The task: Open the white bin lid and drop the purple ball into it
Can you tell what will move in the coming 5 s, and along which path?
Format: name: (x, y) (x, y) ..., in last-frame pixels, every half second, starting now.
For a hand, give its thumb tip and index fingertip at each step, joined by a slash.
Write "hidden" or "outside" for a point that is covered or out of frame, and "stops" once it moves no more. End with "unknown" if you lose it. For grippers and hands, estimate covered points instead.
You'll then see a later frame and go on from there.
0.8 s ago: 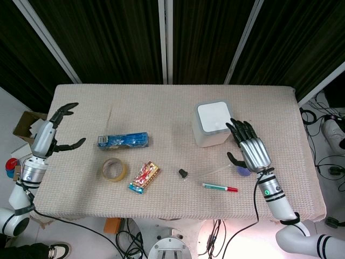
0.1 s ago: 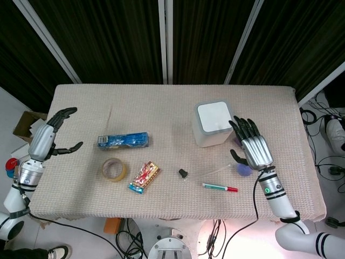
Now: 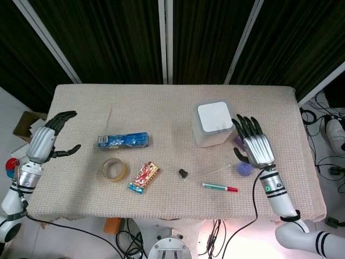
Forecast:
white bin lid: (215, 117) (215, 117) (216, 117) (215, 111) (214, 102) stops
purple ball: (244, 168) (244, 168) (244, 168) (244, 168) (244, 168) (244, 168) (244, 168) (245, 169) (245, 146) (229, 123) (216, 124)
left robot hand: (80, 145)/(77, 113) (73, 164)/(74, 135) (72, 164)/(73, 136) (70, 165)/(72, 136) (69, 165)/(70, 137) (69, 166)/(70, 137) (70, 166)/(71, 138) (71, 167)/(72, 139) (69, 167)/(71, 139) (69, 166)/(69, 138) (65, 166)/(65, 138)
right robot hand: (234, 148)/(232, 119) (225, 146)/(219, 117) (224, 147)/(218, 119) (227, 143)/(224, 113) (244, 161)/(238, 132) (251, 181)/(241, 154) (251, 183)/(241, 157) (248, 178)/(241, 159) (247, 156)/(242, 136) (231, 133)/(227, 112) (227, 134)/(223, 104)

